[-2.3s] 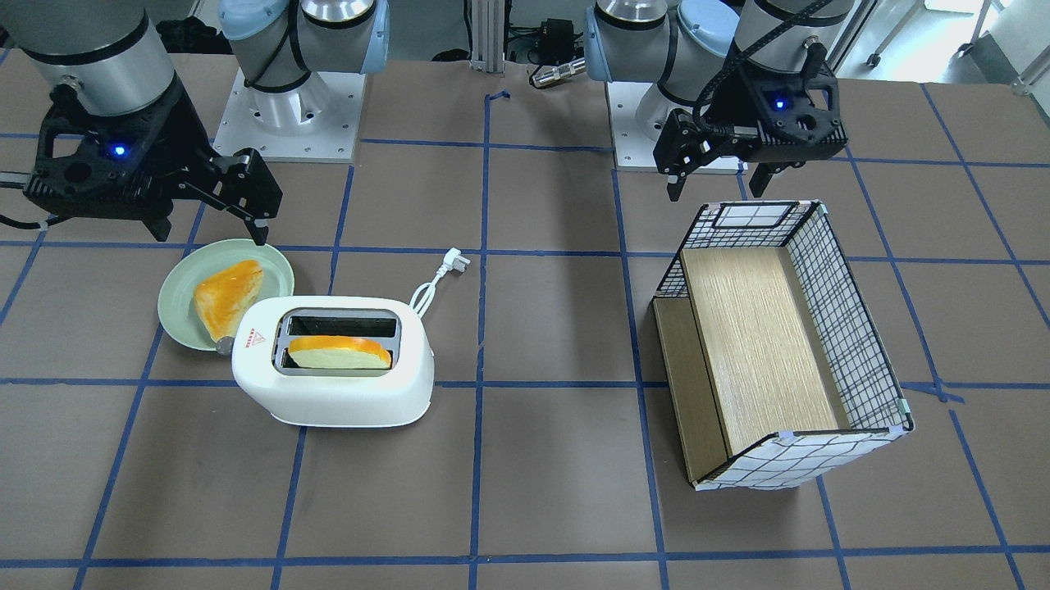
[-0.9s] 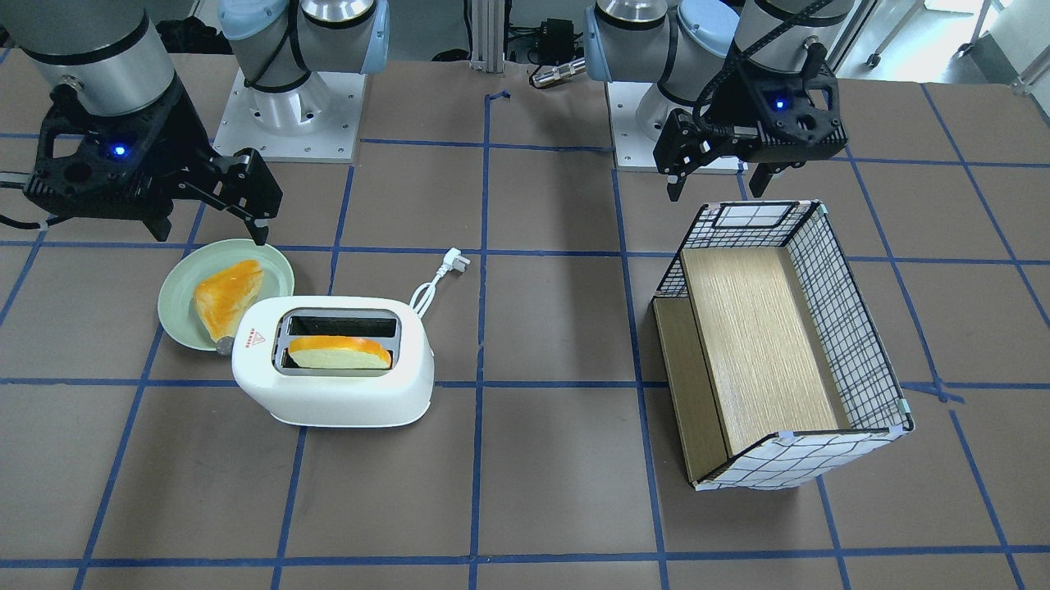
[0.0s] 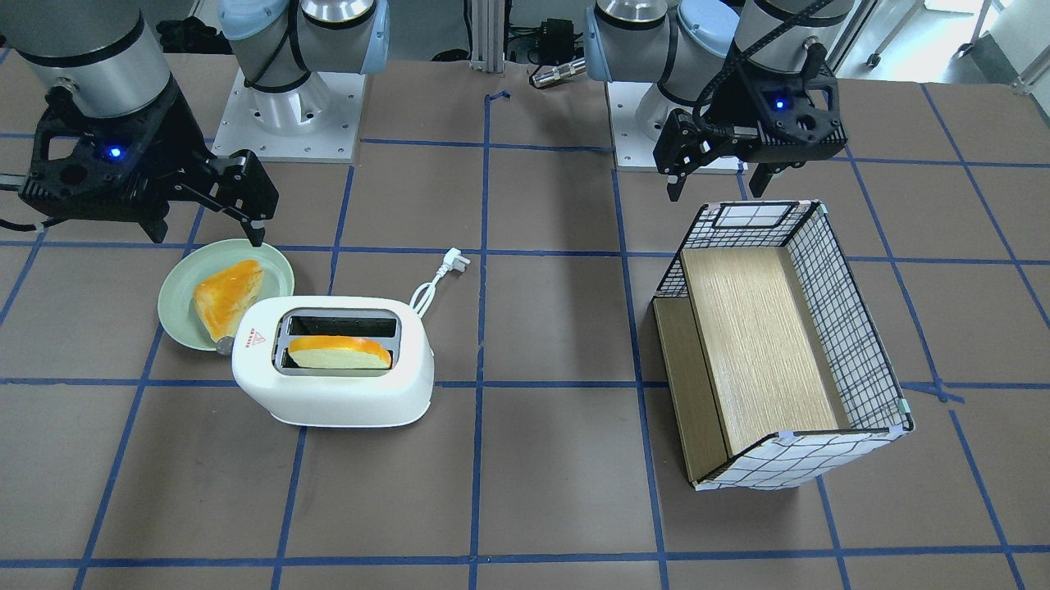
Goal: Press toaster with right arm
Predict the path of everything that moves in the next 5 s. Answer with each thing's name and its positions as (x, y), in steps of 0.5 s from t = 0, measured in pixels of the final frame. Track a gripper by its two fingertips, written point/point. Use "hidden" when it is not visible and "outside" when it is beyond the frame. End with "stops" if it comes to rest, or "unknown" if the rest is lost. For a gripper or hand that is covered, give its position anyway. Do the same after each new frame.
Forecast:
robot's right gripper: (263, 235)/(166, 233) (202, 243)/(102, 248) (157, 274)/(70, 287) (130, 316)/(110, 321) (169, 324)/(169, 324) (204, 311)/(203, 311) (224, 324)/(224, 324) (222, 348)/(222, 349) (222, 349)/(222, 349) (222, 344)/(222, 344) (237, 335)/(236, 336)

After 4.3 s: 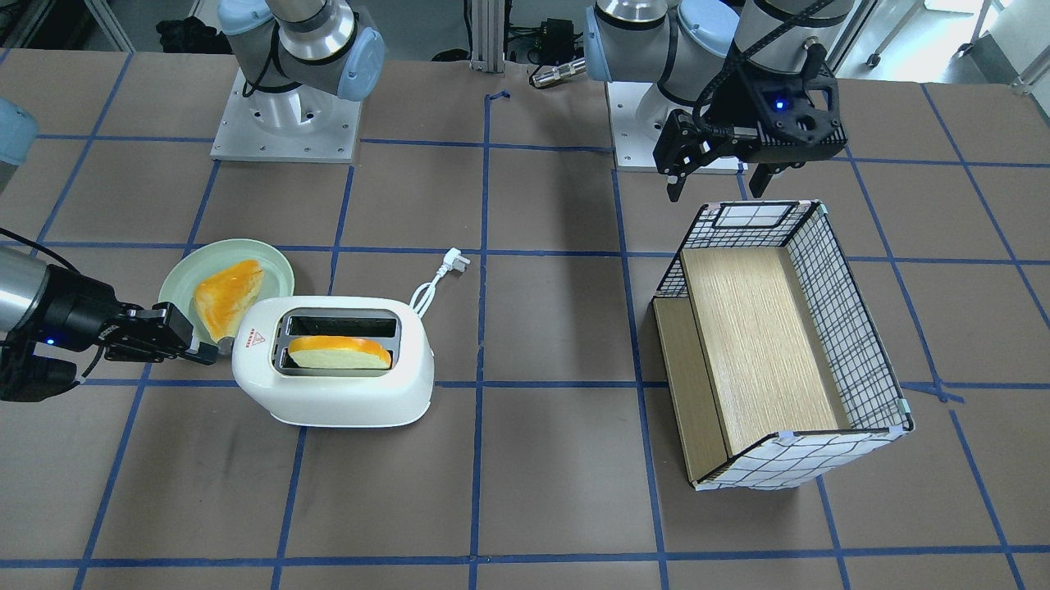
robot's right gripper: (218, 347)/(218, 348) (231, 338)/(231, 338) (239, 336)/(239, 336) (240, 339)/(240, 339) (240, 339)/(240, 339) (238, 341)/(238, 341) (194, 327)/(193, 327) (133, 277)/(133, 277) (96, 224)/(85, 223) (177, 221)/(108, 214) (247, 234)/(153, 222)

